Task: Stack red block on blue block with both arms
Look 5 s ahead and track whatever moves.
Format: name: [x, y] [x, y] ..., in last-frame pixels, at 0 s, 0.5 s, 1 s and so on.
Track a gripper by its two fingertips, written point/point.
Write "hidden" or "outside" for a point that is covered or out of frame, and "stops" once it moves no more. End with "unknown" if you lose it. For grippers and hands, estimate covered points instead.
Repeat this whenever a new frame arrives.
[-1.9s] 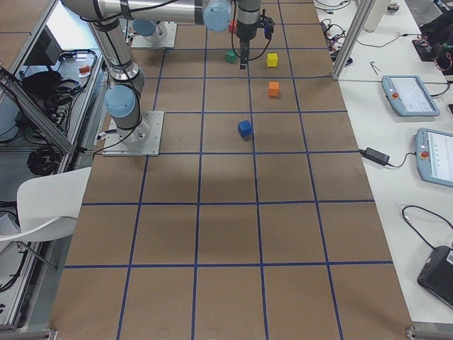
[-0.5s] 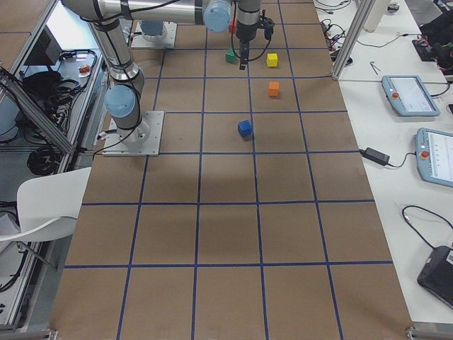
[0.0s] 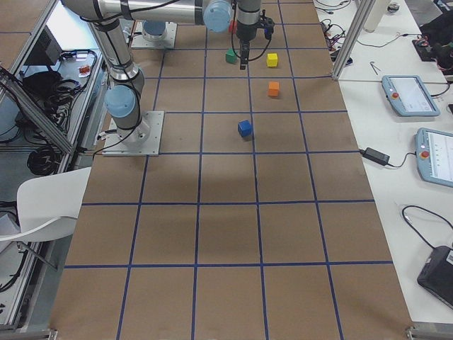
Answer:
red block: [234, 27] [234, 27] hidden hidden hidden hidden [248, 64] [249, 66] [250, 69] [251, 73] [251, 74]
robot's left gripper: [239, 1]/[234, 8] [239, 14]/[232, 20] [236, 22]/[230, 29] [237, 24]/[233, 28] [244, 18]/[241, 23] [250, 30]/[249, 35] [247, 53]/[247, 59] [250, 65]/[251, 71] [253, 65]/[253, 73] [258, 37]/[258, 46] outside/[248, 4]
robot's right gripper: [242, 55]/[243, 69] [242, 55]/[243, 69] [242, 55]/[242, 69] [242, 55]/[242, 69] [242, 55]/[242, 69] [242, 55]/[242, 69] [242, 55]/[243, 70] [244, 55]/[244, 70] [244, 56]/[244, 71] [246, 60]/[246, 74] [253, 61]/[253, 75]

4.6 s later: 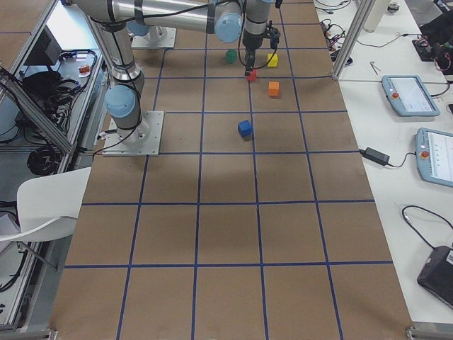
red block: [251, 74] [251, 74] [251, 74] [251, 74] [251, 74] [251, 74] [251, 74] [251, 74] [251, 74] [256, 71] [261, 68]
robot's left gripper: [258, 25]/[257, 34] outside outside outside stops
robot's right gripper: [247, 61]/[247, 75] [254, 60]/[254, 74] [256, 58]/[256, 72] [257, 57]/[258, 70] [255, 54]/[257, 67] [255, 58]/[256, 70] [253, 62]/[254, 74] [252, 65]/[252, 76] [251, 67]/[251, 77] [253, 66]/[253, 73] [261, 62]/[261, 69]

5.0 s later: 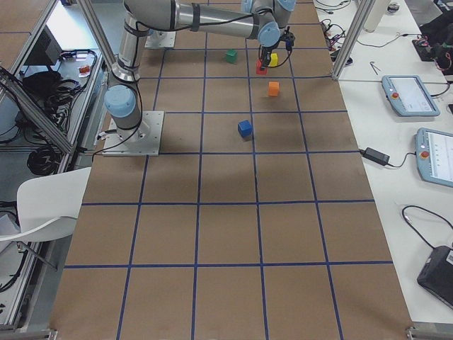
red block: [261, 67] [259, 82] [256, 95] [253, 105] [249, 114] [248, 118] stops
robot's right gripper: [261, 62]/[261, 70] [262, 74]/[263, 83] [256, 95]/[259, 105] [253, 108]/[257, 117] [248, 112]/[252, 121] [245, 113]/[249, 122] [246, 114]/[249, 123] [246, 114]/[249, 123] [246, 115]/[249, 123] [246, 115]/[250, 124] [246, 110]/[253, 125]

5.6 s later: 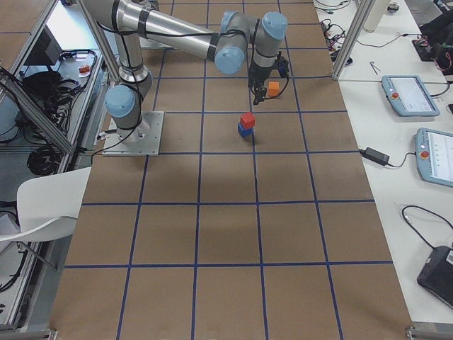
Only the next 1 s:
robot's right gripper: [251, 87]/[256, 103] [251, 61]/[253, 76] [247, 53]/[249, 68]

